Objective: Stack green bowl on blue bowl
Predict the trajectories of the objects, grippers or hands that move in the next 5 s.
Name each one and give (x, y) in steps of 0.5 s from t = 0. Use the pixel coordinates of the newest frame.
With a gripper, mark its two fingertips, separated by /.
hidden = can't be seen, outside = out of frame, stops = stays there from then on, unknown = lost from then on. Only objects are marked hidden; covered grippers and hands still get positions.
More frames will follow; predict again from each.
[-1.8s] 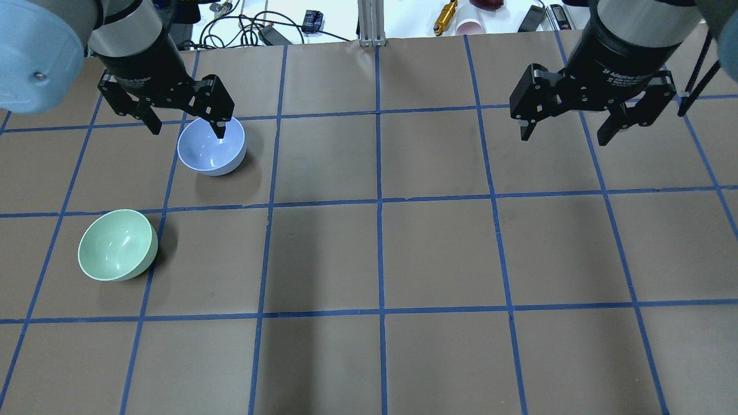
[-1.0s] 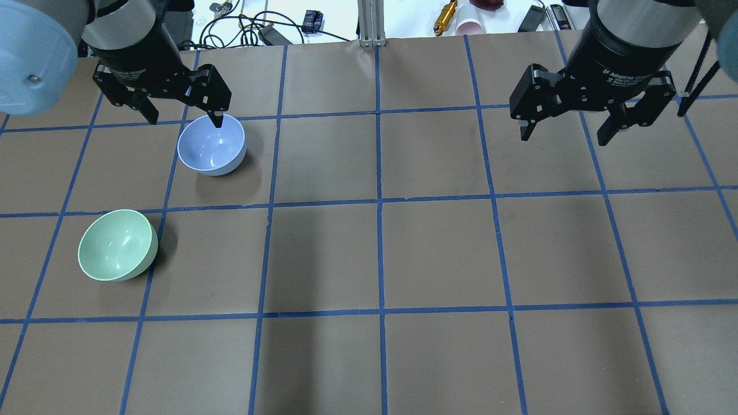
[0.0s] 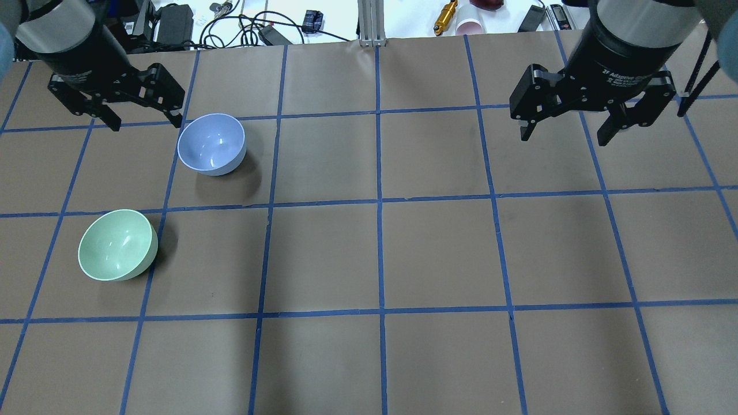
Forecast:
green bowl: (118, 246) (118, 246) (118, 246) (118, 246) (118, 246) (118, 246) (118, 246) (117, 247) (114, 243) (110, 238) (106, 231)
robot's left gripper: (122, 127)/(178, 124) (69, 159)/(119, 156) (32, 197)/(74, 197) (58, 228)/(96, 229) (63, 244)/(97, 244) (74, 253)/(107, 252) (84, 259)/(116, 257) (96, 261)/(113, 259) (104, 260)/(108, 260) (100, 259)/(105, 259) (88, 239)/(91, 239)

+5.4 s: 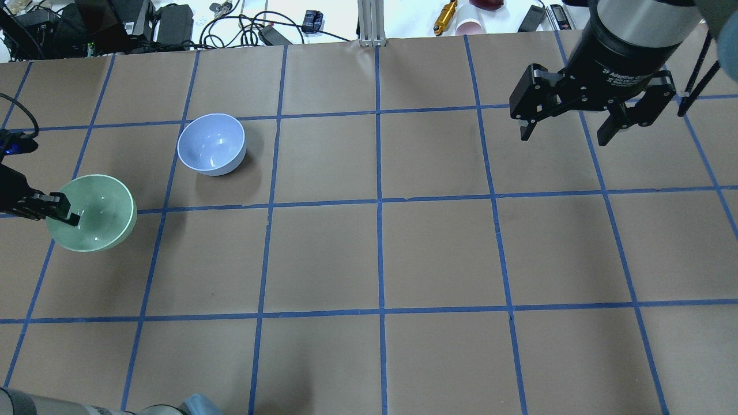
green bowl: (92, 213) (114, 174) (149, 151) (173, 134) (184, 125) (193, 119) (197, 119) (202, 127) (209, 140) stops
robot's left gripper: (75, 222)/(78, 222) (95, 182)/(98, 182) (136, 166)/(140, 165) (154, 147)/(157, 146) (167, 141)/(171, 140) (173, 134)/(177, 133) (177, 135)/(181, 134) (178, 137)/(182, 135) (171, 141)/(189, 135) (155, 134)/(191, 123) (162, 115)/(205, 111)

